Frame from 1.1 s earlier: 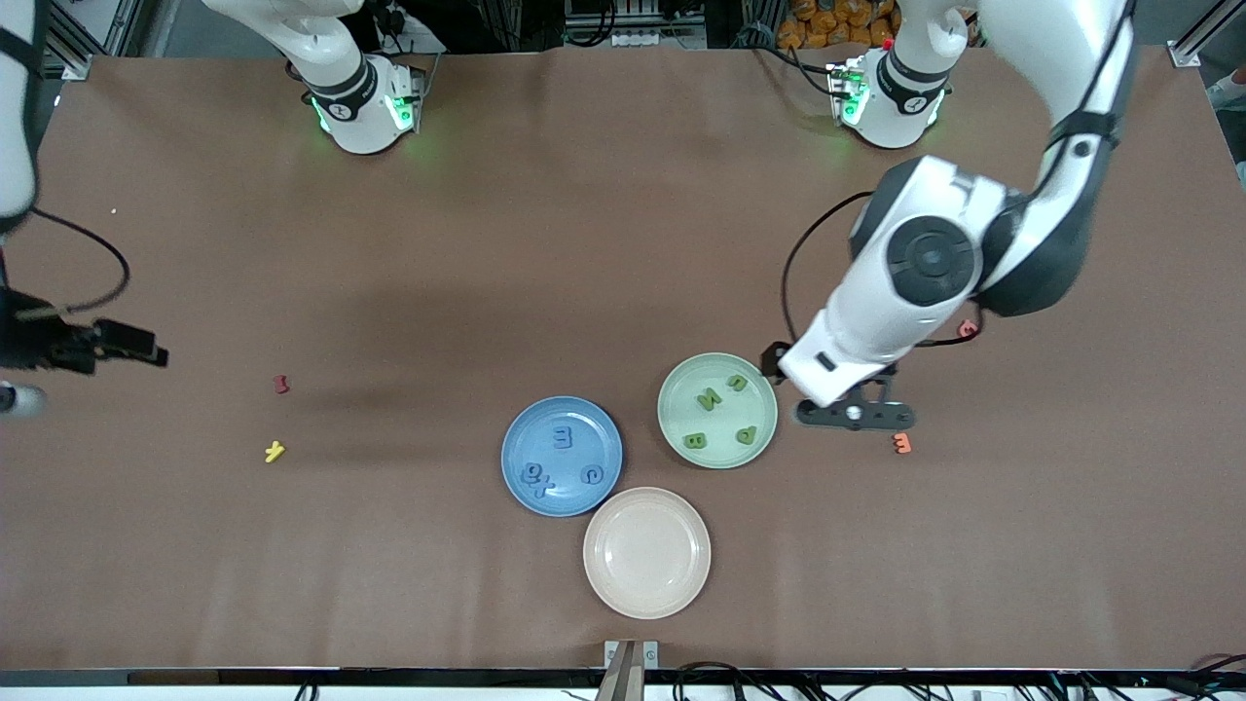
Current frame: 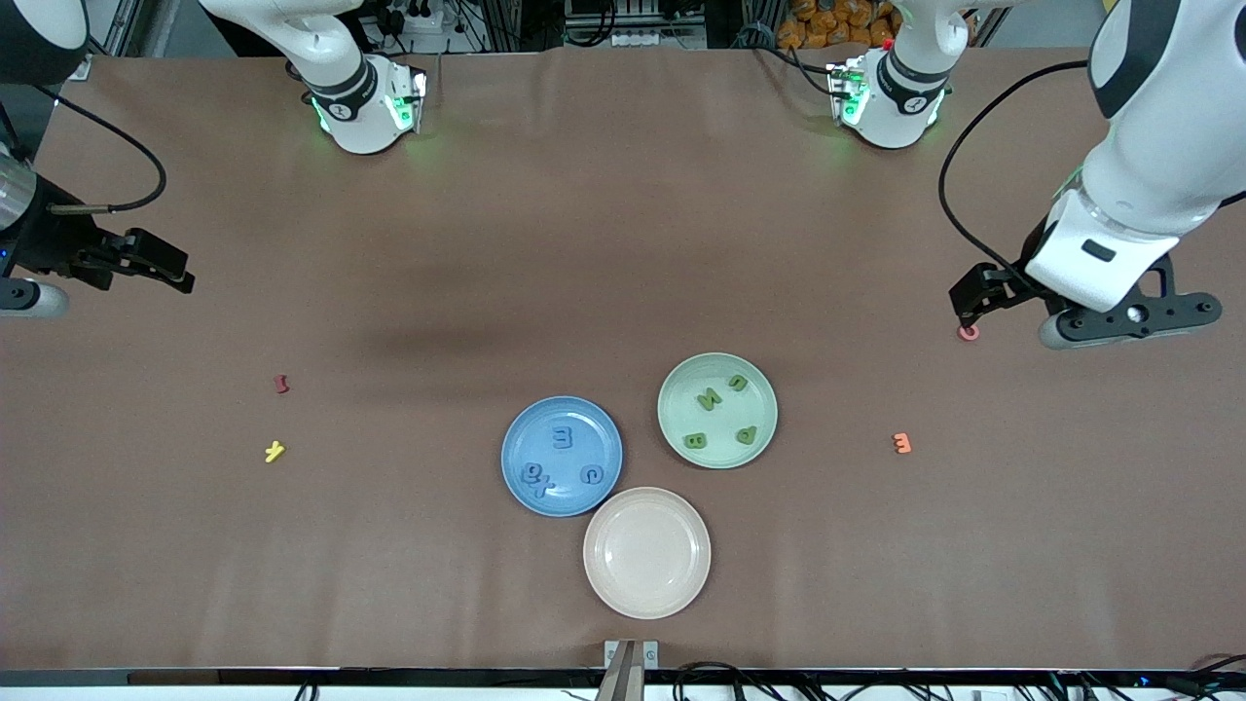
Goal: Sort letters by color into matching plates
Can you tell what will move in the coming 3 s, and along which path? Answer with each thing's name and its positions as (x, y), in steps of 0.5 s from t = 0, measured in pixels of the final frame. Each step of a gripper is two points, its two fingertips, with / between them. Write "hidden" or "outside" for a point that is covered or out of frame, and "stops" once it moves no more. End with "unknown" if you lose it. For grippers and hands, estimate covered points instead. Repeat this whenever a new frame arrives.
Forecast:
robot's left gripper: (965, 323)/(1044, 312) (1011, 305)/(1093, 290) (1044, 301)/(1127, 285) (1074, 297)/(1160, 284) (1076, 296)/(1162, 283) (1061, 295)/(1142, 285) (1055, 291)/(1139, 288)
robot's right gripper: (115, 283)/(189, 286) (89, 273)/(167, 276) stops

